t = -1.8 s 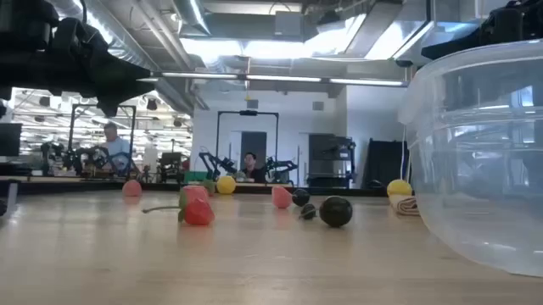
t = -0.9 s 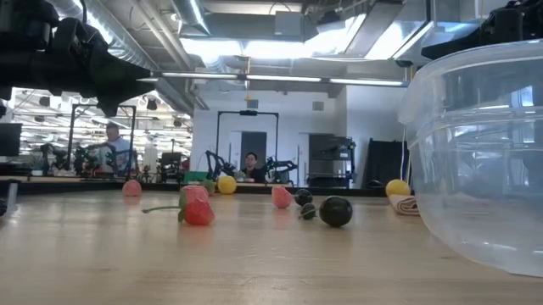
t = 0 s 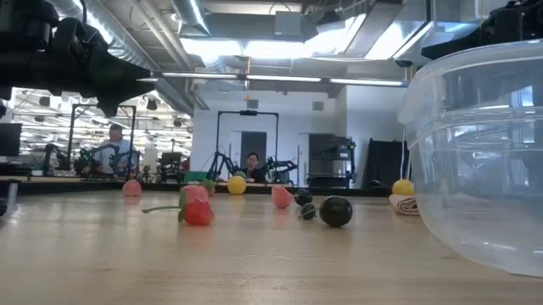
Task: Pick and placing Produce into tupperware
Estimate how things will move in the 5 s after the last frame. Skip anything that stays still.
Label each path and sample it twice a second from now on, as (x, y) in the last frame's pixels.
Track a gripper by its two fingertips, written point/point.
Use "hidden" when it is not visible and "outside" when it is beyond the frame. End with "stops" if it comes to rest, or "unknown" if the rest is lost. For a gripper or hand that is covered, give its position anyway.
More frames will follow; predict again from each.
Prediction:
yellow lemon: (404, 190) (405, 190) (403, 190) (400, 190) (401, 190) (404, 190) (407, 190) (406, 190) (406, 190) (411, 190) (416, 190)
yellow lemon: (237, 185) (235, 185) (231, 185) (226, 185) (225, 185) (228, 185) (234, 185) (233, 185) (228, 185) (225, 185) (230, 185)
robot's left gripper: (154, 88)/(150, 76) (154, 88)/(150, 76) (154, 88)/(150, 76) (154, 87)/(150, 76) (154, 95)/(155, 85) stops
robot's right gripper: (420, 53)/(416, 70) (420, 53)/(415, 70) (421, 48)/(415, 72) (417, 62)/(414, 85) (422, 42)/(417, 66) (409, 18)/(407, 40) (392, 74)/(402, 74) (392, 115)/(388, 107) (408, 166)/(392, 155) (408, 184)/(394, 173) (409, 194)/(407, 186)

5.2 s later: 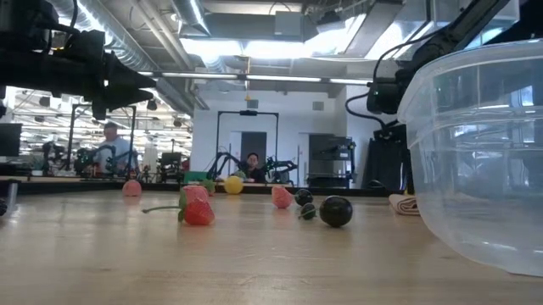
yellow lemon: (416, 190) (419, 190) (409, 190) (369, 188) (351, 188) (344, 188) (320, 187) (298, 186) (281, 186) stops
robot's right gripper: (408, 194)/(408, 186) (418, 195)/(425, 189) (423, 209)/(431, 206) (404, 195)/(411, 191) (381, 188)/(390, 186) (358, 169)/(368, 168) (335, 163)/(345, 163) (309, 163)/(322, 164) (291, 148)/(303, 150) (293, 150)/(305, 152) (294, 150)/(304, 151)

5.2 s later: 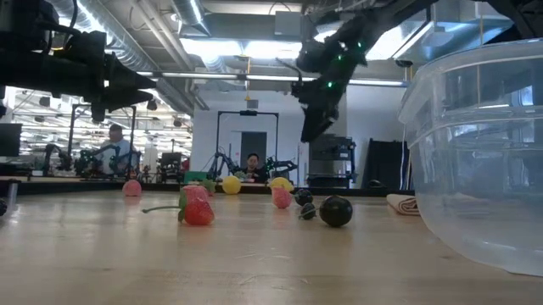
yellow lemon: (281, 186) (280, 186) (277, 186) (273, 186) (267, 186) (262, 186) (251, 185) (244, 185) stops
robot's right gripper: (303, 140)/(309, 141) (291, 86)/(298, 90) (266, 111)/(280, 114) (262, 152)/(278, 154) (261, 168)/(276, 169) (266, 171)/(282, 173) (262, 170)/(279, 174) (261, 170)/(278, 173) (248, 163)/(266, 170) (249, 161)/(271, 170) (273, 154)/(292, 162)

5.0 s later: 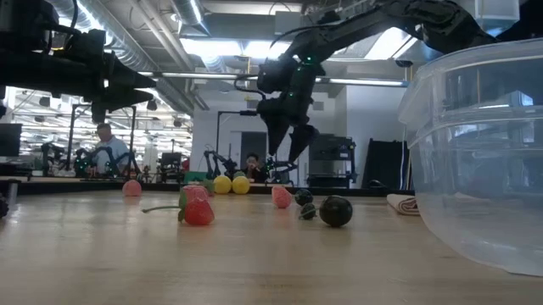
robot's right gripper: (273, 154)/(292, 162) (291, 116)/(307, 124) (337, 87)/(350, 101) (367, 97)/(375, 117) (352, 88)/(360, 112) (320, 89)/(333, 112) (315, 136)/(316, 149) (300, 194)/(296, 194) (300, 210)/(298, 207) (299, 210)/(298, 208) (301, 166)/(302, 169)

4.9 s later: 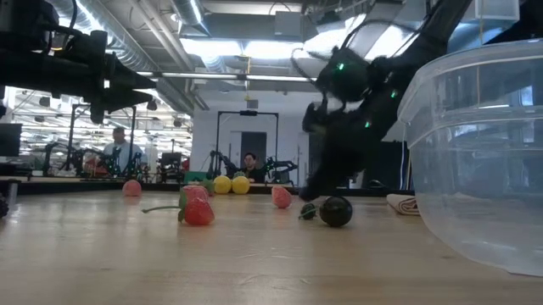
blackberry: (308, 192) hidden hidden hidden hidden (518, 88) hidden hidden hidden hidden hidden
clear plastic tupperware: (482, 156) (482, 148) (483, 141) (484, 133) (490, 134) (495, 154) stops
robot's right gripper: (303, 196)/(303, 197) (372, 31)/(368, 49) outside/(535, 42) outside outside outside outside outside (301, 23)/(298, 43) (284, 156)/(275, 158) (281, 194)/(274, 191)

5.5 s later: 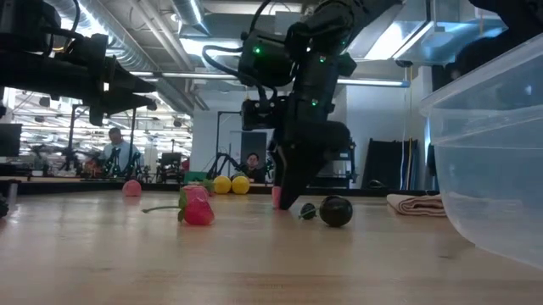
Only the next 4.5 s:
pink strawberry: (282, 197) (311, 171) (382, 51) (459, 45) hidden hidden hidden (538, 142) (510, 217) (523, 219)
robot's left gripper: (152, 102)/(155, 91) (152, 102)/(155, 91) (152, 102)/(155, 91) (152, 102)/(155, 92) (152, 102)/(155, 91) (152, 100)/(155, 89) (154, 75)/(147, 64) (168, 75)/(162, 65) (185, 70)/(180, 59) (188, 70)/(183, 57)
robot's right gripper: (282, 209)/(277, 205) (312, 179)/(309, 181) (384, 60)/(377, 68) outside outside outside outside outside/(522, 119) outside/(525, 96) (364, 31)/(355, 55)

